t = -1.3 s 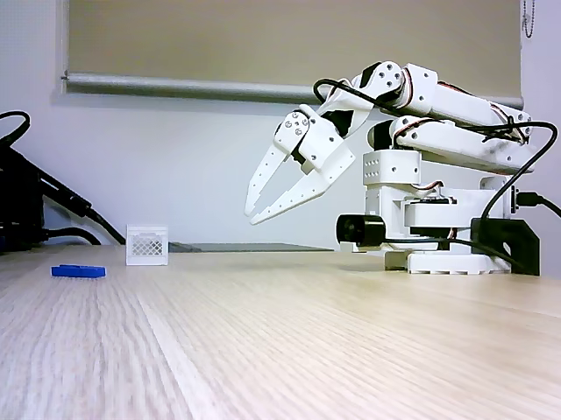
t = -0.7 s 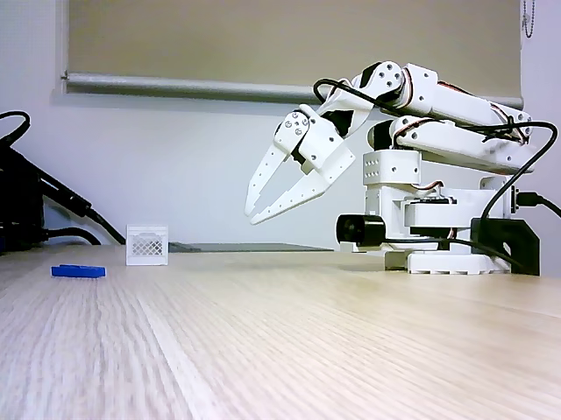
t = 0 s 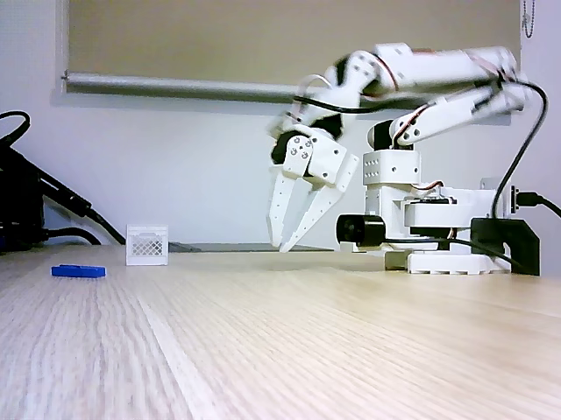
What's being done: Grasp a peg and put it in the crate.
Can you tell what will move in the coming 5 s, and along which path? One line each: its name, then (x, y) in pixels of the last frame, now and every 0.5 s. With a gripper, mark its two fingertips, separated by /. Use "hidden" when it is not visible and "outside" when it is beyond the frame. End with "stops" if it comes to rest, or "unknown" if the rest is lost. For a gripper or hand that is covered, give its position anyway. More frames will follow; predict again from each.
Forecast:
blue peg: (78, 271) (78, 271) (78, 271) (79, 271) (81, 267) (83, 264) (89, 259) (109, 252) (129, 245) (145, 240) (145, 240)
gripper: (278, 251)/(278, 251) (188, 236)/(188, 236) (102, 244)/(90, 241) (104, 266)/(91, 264) (91, 275)/(78, 273) (85, 275)/(82, 274) (98, 248)/(95, 246) (132, 181)/(130, 180) (148, 203)/(145, 202) (146, 203)/(141, 203) (145, 190)/(145, 190)

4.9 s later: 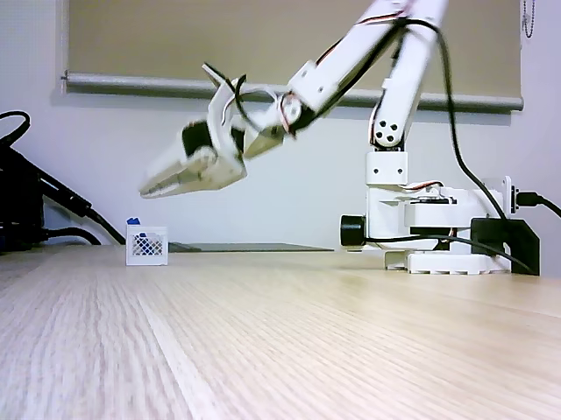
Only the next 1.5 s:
gripper: (140, 191)/(140, 191) (185, 164)/(185, 164) (235, 194)/(235, 194) (244, 216)/(244, 216)

